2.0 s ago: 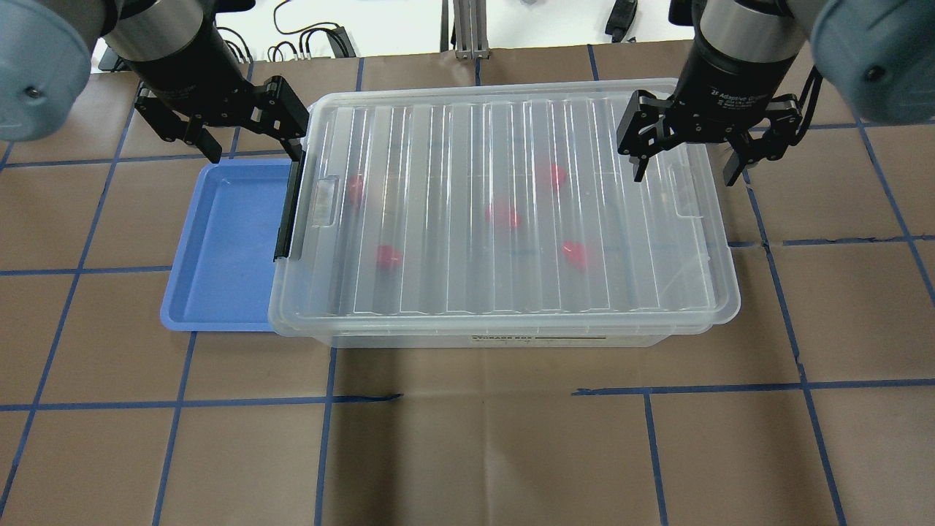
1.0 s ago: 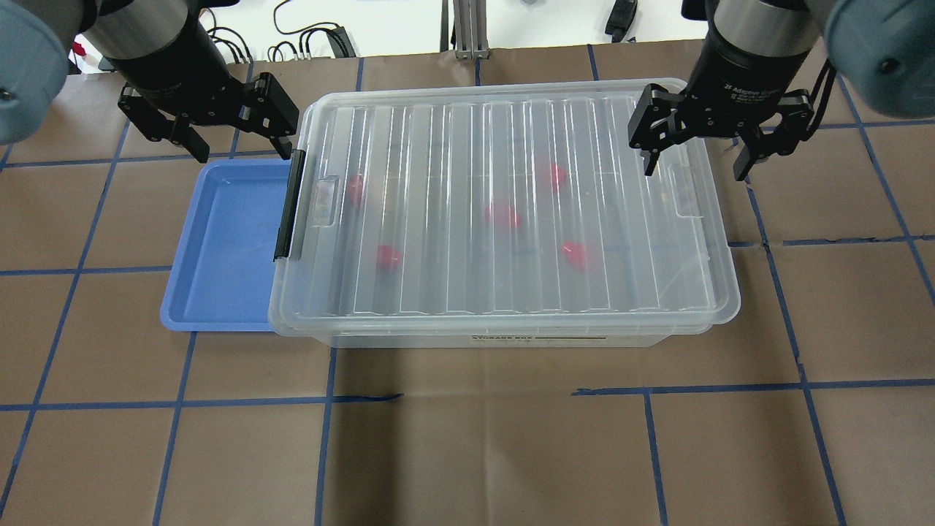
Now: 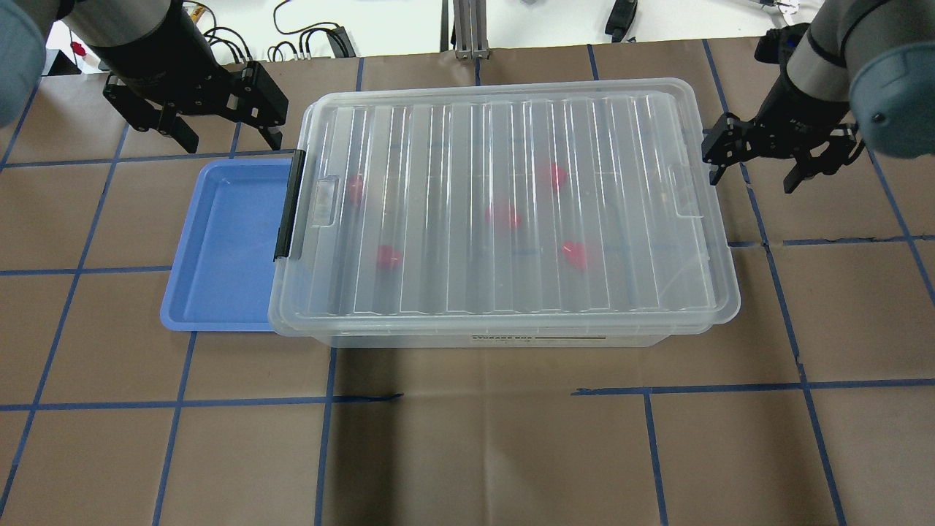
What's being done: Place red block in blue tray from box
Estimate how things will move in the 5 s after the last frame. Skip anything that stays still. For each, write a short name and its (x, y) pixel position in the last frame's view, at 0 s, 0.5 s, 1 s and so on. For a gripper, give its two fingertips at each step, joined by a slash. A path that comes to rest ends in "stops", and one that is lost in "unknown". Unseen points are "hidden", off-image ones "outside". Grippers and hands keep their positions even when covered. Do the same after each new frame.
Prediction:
clear plastic box lid: (505, 199) (505, 199) (508, 199) (543, 197) (581, 197) (617, 197) (653, 196) (675, 196) (687, 196) stops
robot's left gripper: (198, 146)/(275, 143) (195, 146)/(272, 142) (192, 155)/(269, 150) (181, 147)/(260, 143) (172, 134)/(254, 129) (187, 147)/(266, 147) (209, 159)/(275, 179) (240, 171)/(281, 212) (284, 184)/(301, 237) (322, 193)/(328, 249) (353, 212)/(353, 265)
robot's right gripper: (713, 184)/(782, 191) (701, 212)/(767, 219) (706, 214)/(770, 214) (740, 208)/(804, 204) (782, 208)/(847, 206) (819, 207)/(884, 203) (857, 207)/(924, 204) (889, 207)/outside (897, 205)/outside (883, 184)/outside (815, 144)/(896, 152)

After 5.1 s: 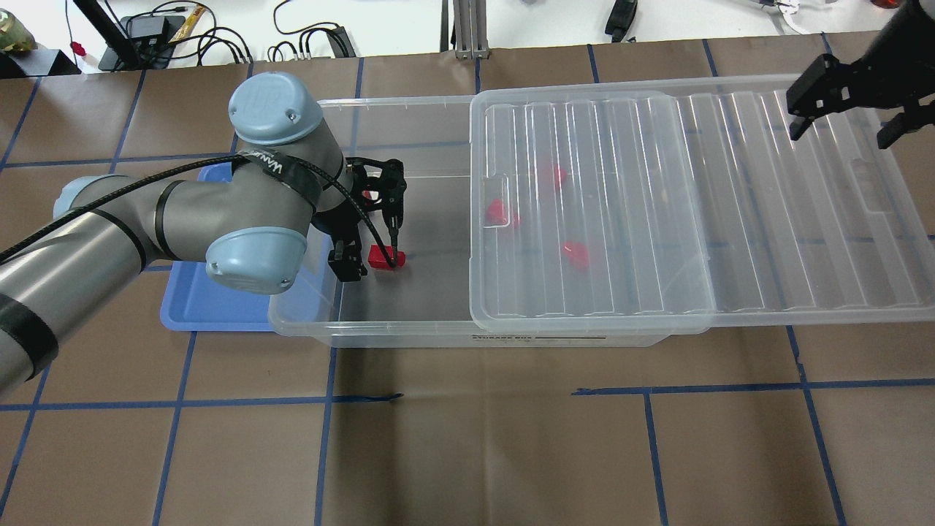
red block: (386, 257) (386, 257) (386, 257) (385, 257) (383, 256) (350, 244) (285, 231) (223, 229) (223, 241) (230, 253) (239, 259)
robot's left gripper: (358, 216)/(357, 268) (375, 231)/(374, 280) (383, 239)/(380, 285) (384, 245)/(382, 276) (380, 248)/(379, 267) (348, 236)/(347, 257) (276, 218)/(276, 241) (217, 219)/(215, 240) (219, 235)/(217, 254) (233, 248)/(231, 265) (233, 234)/(229, 270)
robot's right gripper: (798, 136)/(880, 144) (670, 125)/(754, 133) (630, 140)/(712, 147) (627, 141)/(708, 148) (627, 140)/(708, 148) (627, 141)/(708, 148) (641, 136)/(721, 141) (762, 130)/(841, 136) (909, 161)/outside outside outside

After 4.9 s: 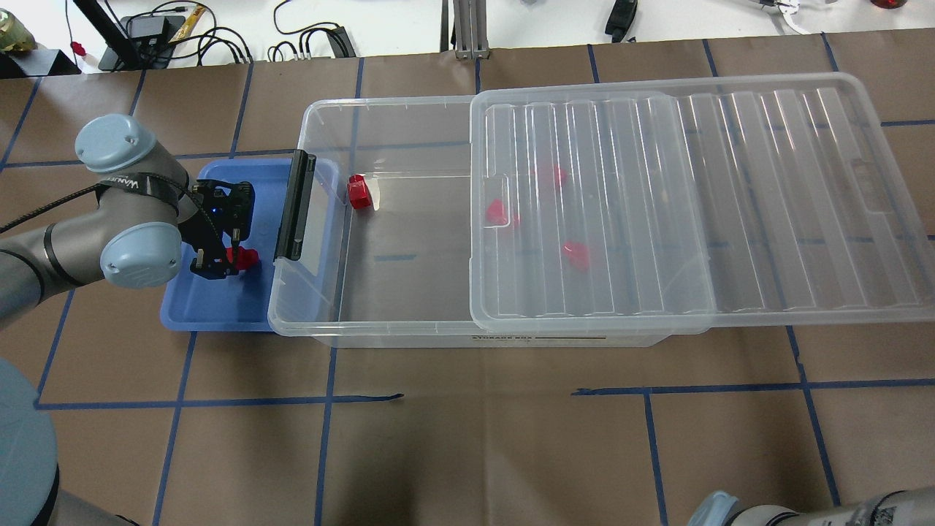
clear plastic box lid: (688, 196) (682, 196) (676, 197) (660, 196) (645, 195) (632, 194) (620, 194) (608, 193) (591, 191) (572, 191) (551, 191)
robot's left gripper: (235, 239)/(231, 270) (222, 212)/(220, 259) (228, 201)/(235, 252) (244, 187)/(274, 234) (238, 178)/(294, 210) (225, 156)/(293, 177) (214, 152)/(287, 165) (206, 159)/(284, 155) (195, 173)/(276, 164) stops
robot's right gripper: outside (931, 215)/outside (903, 220)/outside (889, 226)/outside (868, 221)/outside (852, 218)/(920, 222) (837, 215)/(904, 218) (829, 215)/(895, 217) (807, 214)/(872, 213) (788, 213)/(851, 210) (764, 213)/(825, 209)

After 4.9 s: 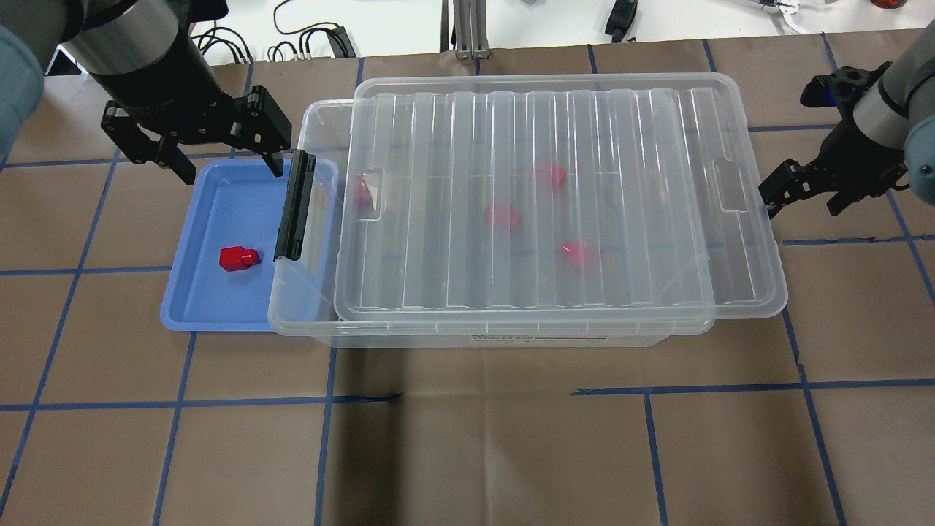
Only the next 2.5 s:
clear plastic box lid: (554, 191) (535, 190) (509, 187) stops
robot's right gripper: (768, 213)/(830, 210) (736, 211)/(797, 208) (721, 208)/(782, 204) (735, 175)/(798, 170) (721, 134)/(793, 132) (647, 130)/(726, 135)

